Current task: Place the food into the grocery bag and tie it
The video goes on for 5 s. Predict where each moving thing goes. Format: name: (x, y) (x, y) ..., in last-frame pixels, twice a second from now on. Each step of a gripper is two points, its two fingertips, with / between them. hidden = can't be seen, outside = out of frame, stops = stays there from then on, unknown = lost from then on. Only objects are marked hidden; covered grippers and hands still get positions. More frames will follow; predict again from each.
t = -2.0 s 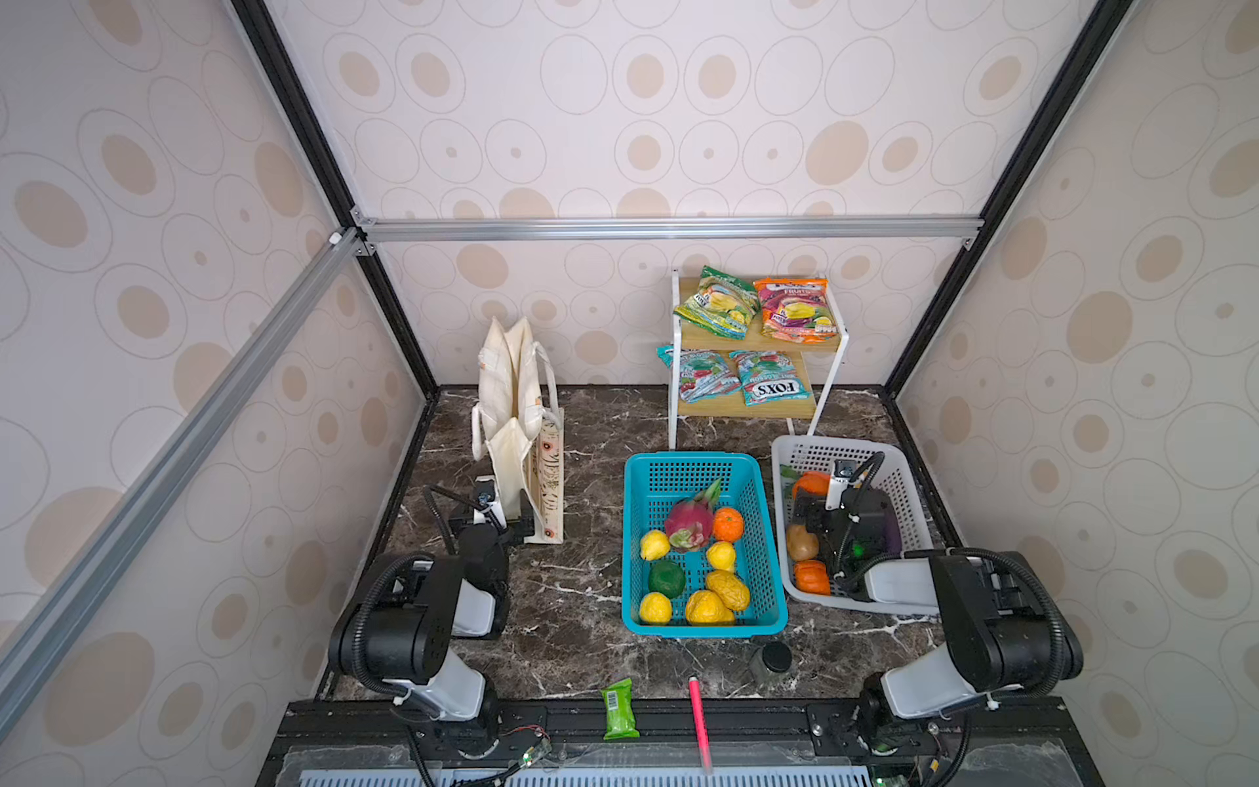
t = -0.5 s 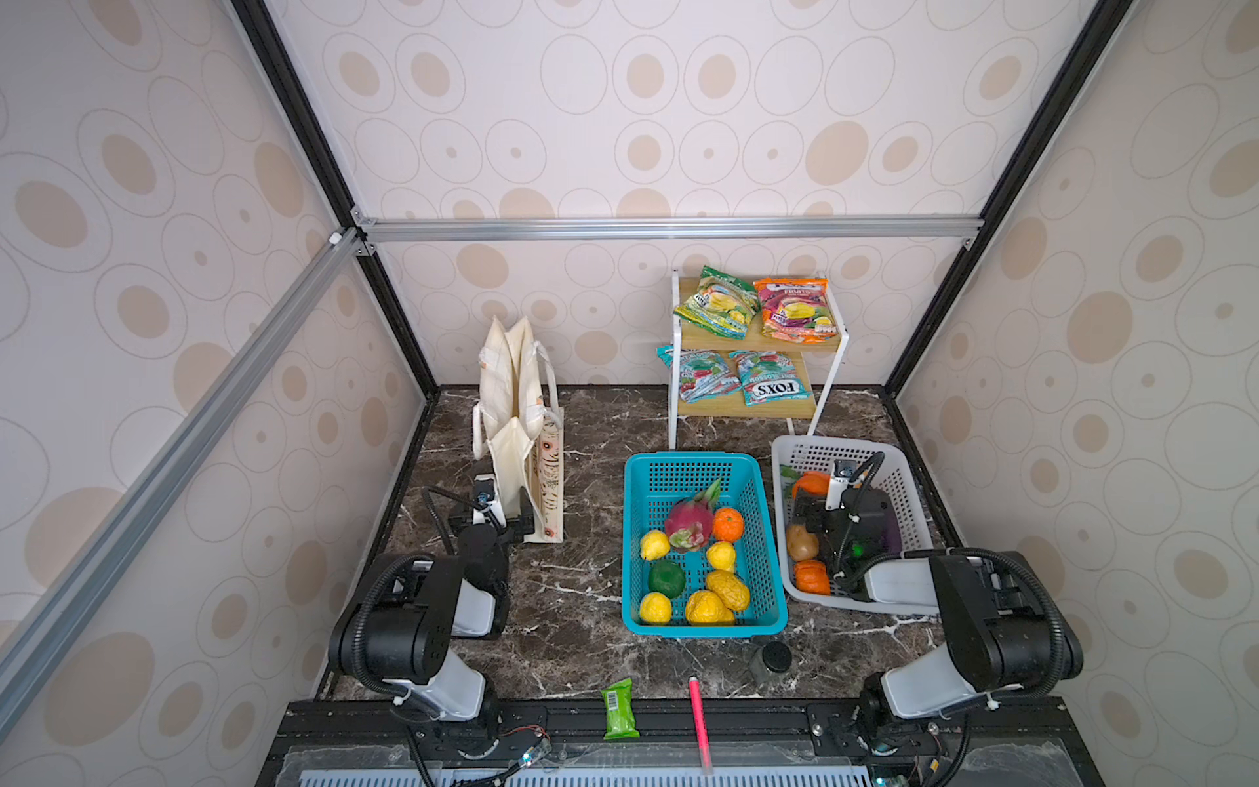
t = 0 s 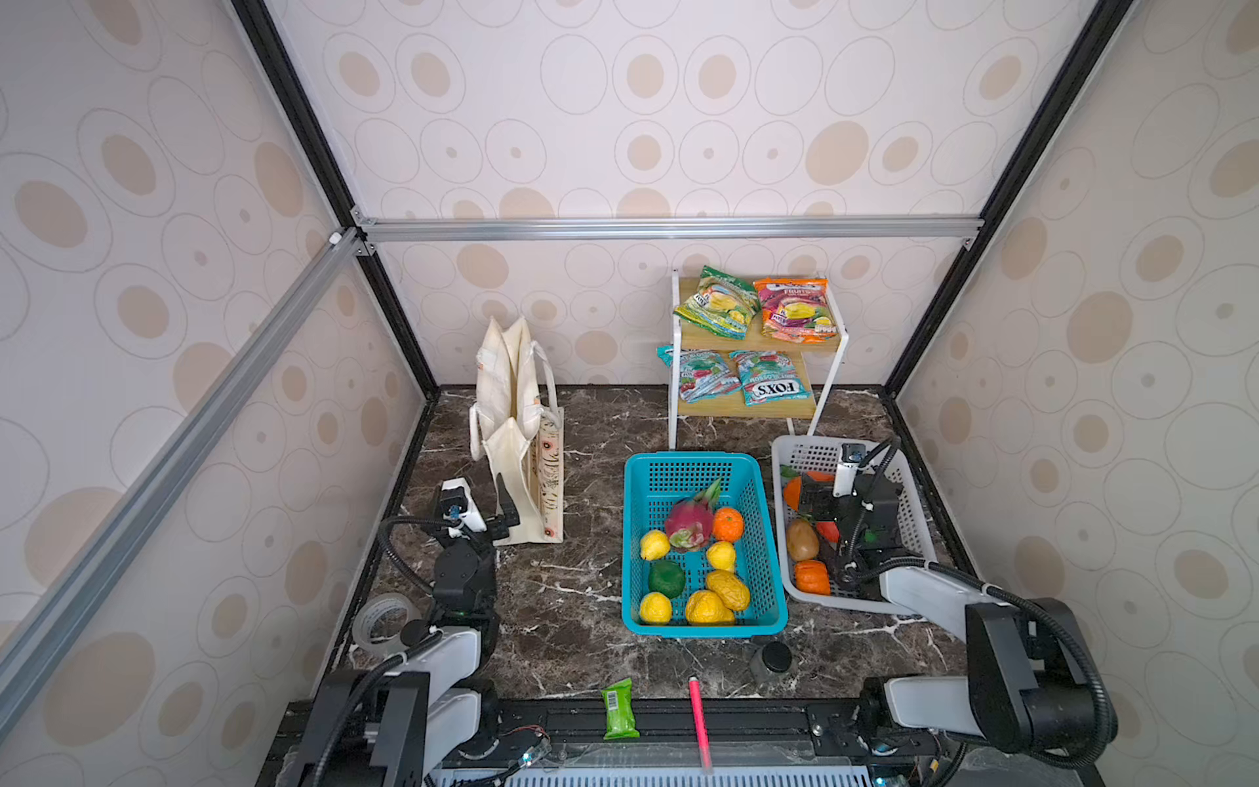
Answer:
cream grocery bag: (519, 437) (519, 437) (520, 439) (521, 440) (531, 456) (542, 475) (548, 485) stops
robot's left gripper: (445, 486)/(500, 475) (418, 457)/(471, 434) (426, 365)/(486, 348) (485, 348)/(540, 346) (534, 376)/(540, 376) (551, 410)/(551, 410) (580, 430)/(598, 430) (500, 353)/(560, 355) (537, 433)/(538, 433) (511, 433)/(562, 435) (526, 432)/(542, 432)
robot's right gripper: (805, 476)/(854, 476) (807, 450)/(855, 454) (768, 452)/(811, 448) (709, 475)/(749, 463) (681, 482)/(721, 466) (666, 483)/(705, 467) (662, 484)/(702, 469) (646, 476)/(687, 463) (610, 495)/(650, 481) (597, 498)/(638, 486) (575, 469)/(618, 465)

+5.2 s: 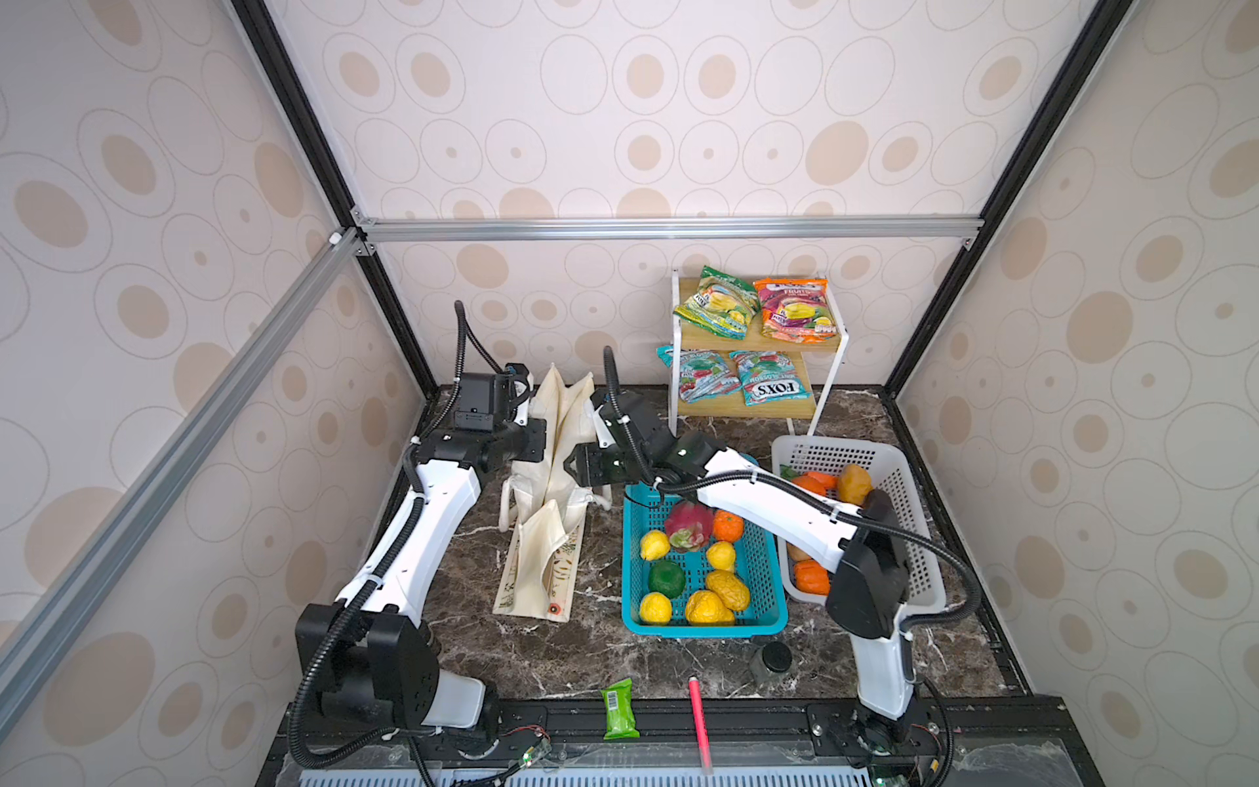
robot's left gripper: (536, 431)/(537, 431) (499, 422)/(499, 422) (479, 432)/(479, 432) (499, 437)/(499, 437) stops
robot's right gripper: (565, 465)/(585, 463) (601, 461)/(601, 461) (640, 468)/(640, 468) (624, 477)/(649, 467) (719, 453)/(775, 438) (688, 524)/(736, 519) (674, 524)/(721, 529) (670, 521)/(714, 533) (669, 517)/(708, 530) (673, 519)/(706, 529) (683, 514)/(716, 521)

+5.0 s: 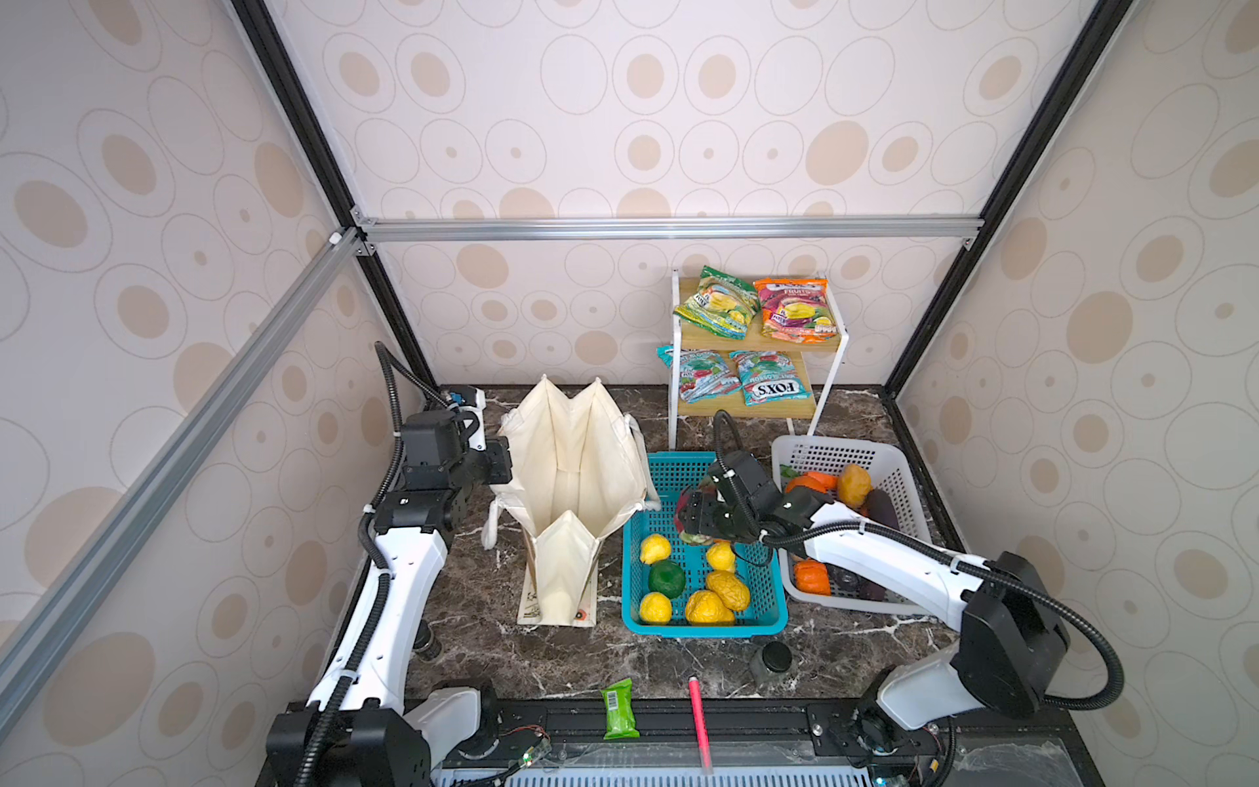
pink dragon fruit: (698, 510) (663, 475) (592, 431) (573, 474) (572, 492) stops
robot's right gripper: (683, 514)/(716, 521) (689, 485)/(724, 484) (580, 454)/(615, 440) (557, 497)/(589, 480) (563, 516)/(593, 500) (561, 518)/(592, 505) (564, 519)/(607, 501) (569, 475)/(618, 456) (626, 439)/(682, 423) (683, 486)/(734, 472) (689, 566)/(728, 558)

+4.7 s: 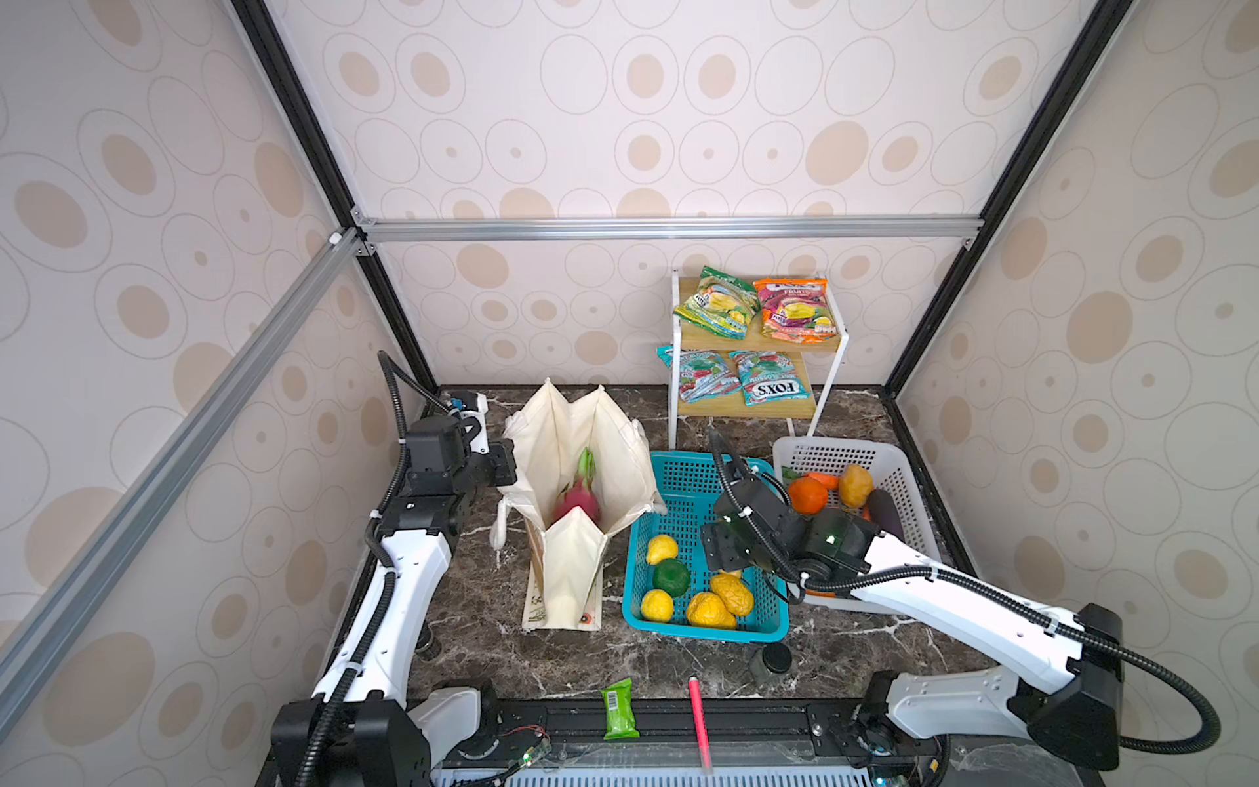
green fruit: (673, 576) (673, 576) (673, 576) (673, 576) (674, 574) (689, 565) (699, 534) (675, 486) hidden hidden hidden
robot's right gripper: (703, 536)/(747, 526) (674, 577)/(712, 569) (660, 584)/(696, 575) (655, 580)/(692, 570) (656, 573)/(688, 565) (675, 564)/(706, 556) (685, 534)/(713, 526) (652, 480)/(682, 469) (571, 471)/(599, 459) (567, 527)/(594, 516) (565, 531)/(593, 520)

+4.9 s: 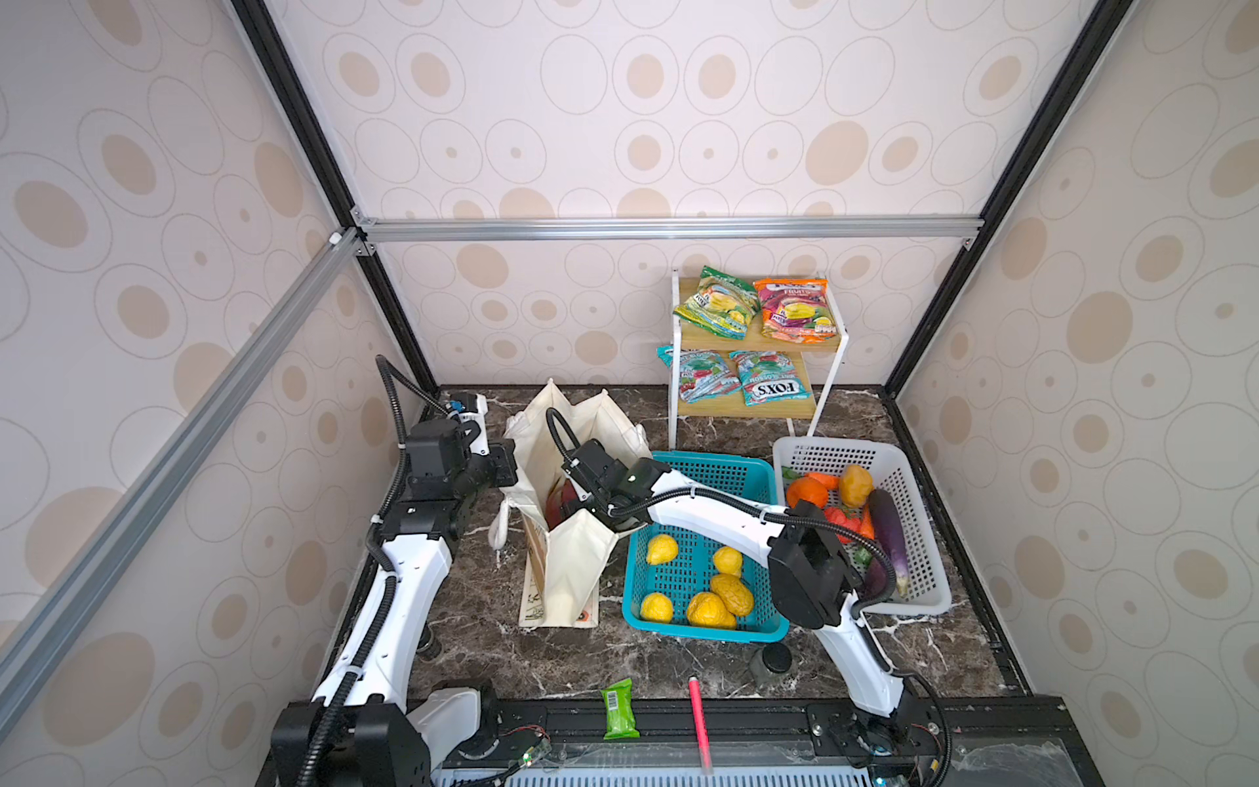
robot's right gripper: (564, 528)/(592, 518) (563, 547)/(605, 531) (559, 528)/(603, 509) (599, 488)/(648, 467) (694, 512)/(747, 501) (690, 560)/(741, 551) (663, 557)/(701, 555) stops

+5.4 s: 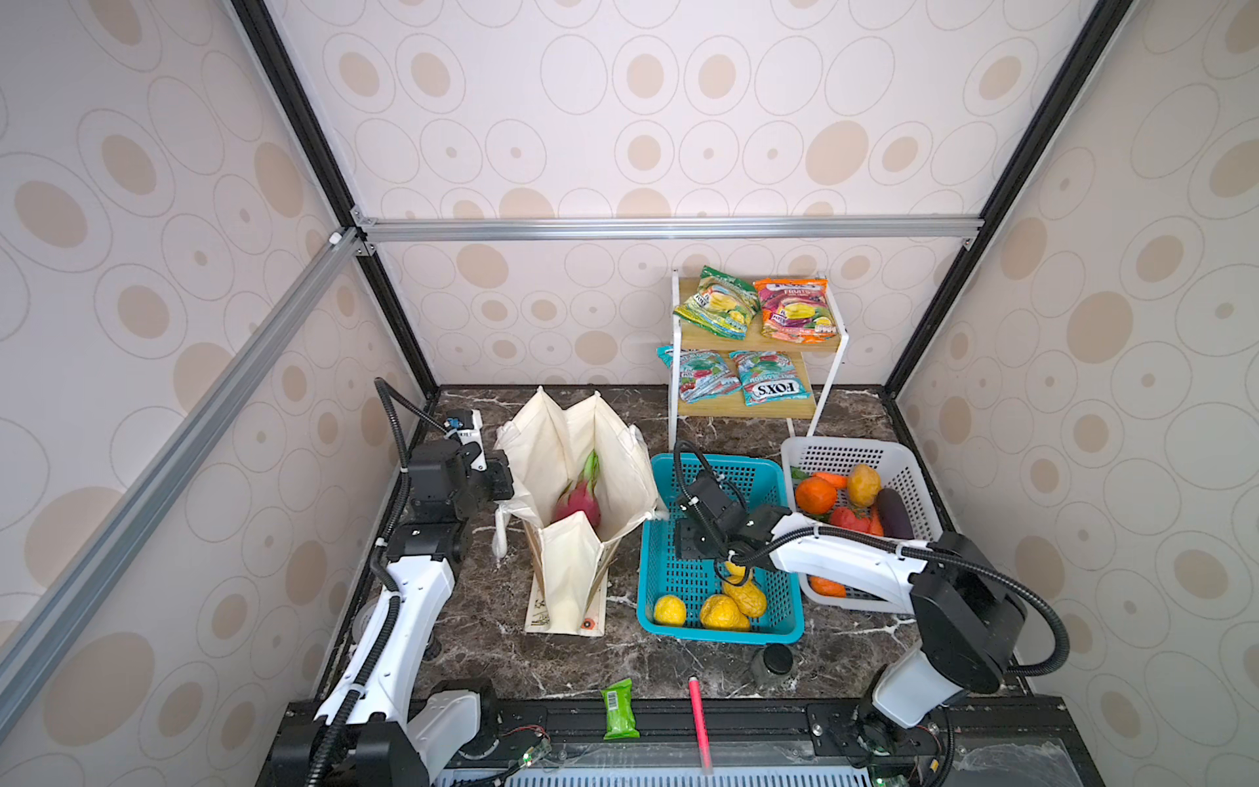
cream grocery bag: (574, 502) (574, 502) (573, 502) (570, 502) (570, 502) (570, 502) (571, 502) (572, 502) (568, 497) (562, 485) (559, 478)
pink dragon fruit: (578, 502) (578, 502) (578, 502) (578, 502) (578, 502) (579, 502) (580, 502) (580, 501) (576, 495) (566, 484) (561, 478)
yellow lemon: (689, 535) (686, 484) (677, 443) hidden hidden hidden hidden (596, 535) (596, 535) hidden hidden
robot's left gripper: (503, 453)/(503, 453) (503, 453)/(503, 453) (503, 453)/(503, 453) (503, 454)/(503, 454) (503, 454)/(503, 454) (503, 454)/(503, 454) (503, 454)/(503, 454) (503, 454)/(503, 454) (506, 451)/(506, 451) (489, 416)/(489, 416) (476, 429)/(476, 429)
robot's right gripper: (677, 537)/(704, 537) (672, 487)/(700, 484) (621, 448)/(650, 438) (566, 497)/(591, 482) (571, 519)/(595, 504) (561, 531)/(600, 506) (567, 487)/(615, 462) (617, 467)/(661, 449) (615, 473)/(616, 473) (599, 450)/(599, 450) (657, 445)/(657, 445)

